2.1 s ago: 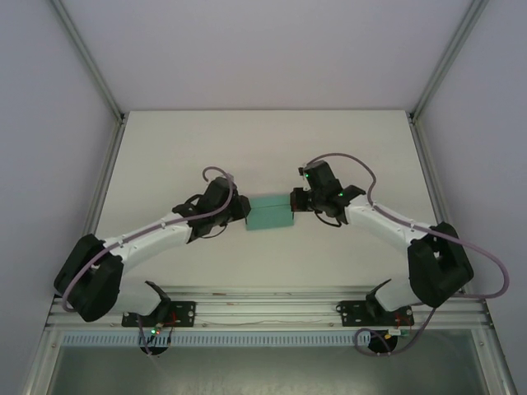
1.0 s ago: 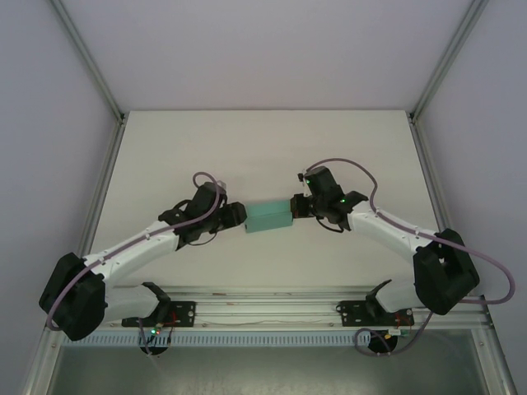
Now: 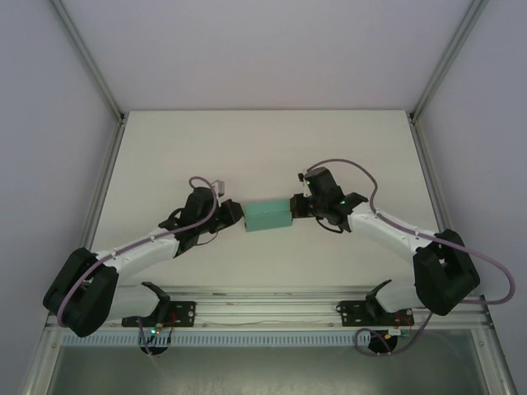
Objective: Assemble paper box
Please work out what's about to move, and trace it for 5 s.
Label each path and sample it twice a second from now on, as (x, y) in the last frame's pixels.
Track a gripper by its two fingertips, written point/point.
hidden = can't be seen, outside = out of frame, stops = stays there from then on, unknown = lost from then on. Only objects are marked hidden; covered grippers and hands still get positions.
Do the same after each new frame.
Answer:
teal paper box: (268, 215) (267, 216) (266, 217) (266, 217) (267, 205) (273, 186) (282, 185) (291, 184) stops
robot's left gripper: (245, 211)/(245, 211) (235, 214)/(252, 210) (217, 196)/(244, 191) (213, 210)/(240, 206) (201, 217)/(229, 213) (197, 218)/(224, 213) (197, 219)/(225, 213) (230, 207)/(255, 201) (273, 190)/(295, 184) (279, 188)/(299, 182) (279, 185)/(290, 182)
robot's right gripper: (289, 207)/(289, 207) (287, 208)/(294, 206) (280, 201)/(301, 190) (277, 225)/(278, 194) (275, 215)/(273, 200) (286, 193)/(290, 179) (277, 217)/(284, 195) (297, 178)/(325, 165) (299, 172)/(318, 171) (296, 175)/(307, 176) (295, 176)/(301, 178)

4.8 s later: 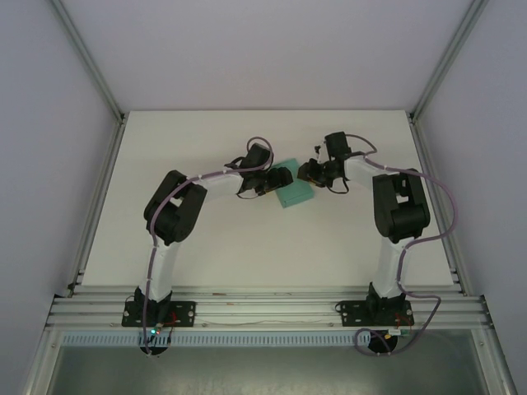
robot's left gripper: (278, 187)/(293, 182) (283, 180)/(283, 180) (283, 180)/(283, 180) (276, 187)/(287, 182) (263, 186)/(284, 179) (273, 171)/(287, 165) (278, 164)/(279, 164) (265, 176)/(276, 172) (242, 163)/(268, 156) (159, 184)/(190, 177) (146, 198)/(177, 193)
robot's right gripper: (295, 176)/(301, 178) (296, 175)/(301, 177) (297, 176)/(302, 177) (296, 176)/(301, 177) (295, 176)/(300, 176) (296, 176)/(301, 176) (297, 175)/(301, 175) (295, 175)/(303, 175) (295, 173)/(319, 173) (339, 177)/(368, 177) (362, 187)/(391, 192)

